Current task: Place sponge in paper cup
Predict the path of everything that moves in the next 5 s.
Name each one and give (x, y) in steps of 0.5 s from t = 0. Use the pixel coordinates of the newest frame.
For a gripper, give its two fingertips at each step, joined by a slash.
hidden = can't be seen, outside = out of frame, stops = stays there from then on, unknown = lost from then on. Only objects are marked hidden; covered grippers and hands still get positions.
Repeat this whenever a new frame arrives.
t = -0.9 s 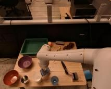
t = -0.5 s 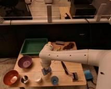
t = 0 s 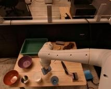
blue sponge: (46, 70) (46, 71) (45, 71) (45, 72) (41, 72) (37, 73) (36, 74) (36, 75) (36, 76) stops
robot's right gripper: (45, 68)/(44, 67) (45, 68)/(44, 68) (45, 69)/(44, 69) (43, 69)/(42, 69) (39, 69)/(38, 69) (35, 72)/(34, 71) (36, 74)/(32, 73) (40, 74)/(27, 72) (39, 74)/(24, 73) (38, 74)/(23, 73) (38, 74)/(23, 73)

